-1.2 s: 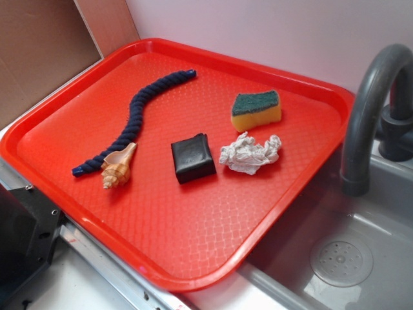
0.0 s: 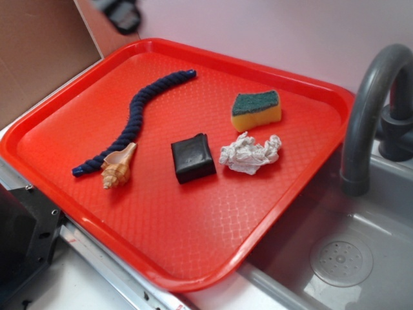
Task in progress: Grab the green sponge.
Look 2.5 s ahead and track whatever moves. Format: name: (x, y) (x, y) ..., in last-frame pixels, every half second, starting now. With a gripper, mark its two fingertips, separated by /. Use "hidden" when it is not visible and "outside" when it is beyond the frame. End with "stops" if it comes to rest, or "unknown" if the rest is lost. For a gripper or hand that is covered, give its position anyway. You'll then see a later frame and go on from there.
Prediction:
green and yellow sponge: (256, 111) (256, 111) (256, 111) (234, 91) (198, 58) (162, 24)
robot's right gripper: outside/(130, 18) (206, 30)/(227, 59) (249, 77)/(268, 105) (247, 101)/(264, 128) (240, 104)/(253, 122) (168, 33)/(188, 42)

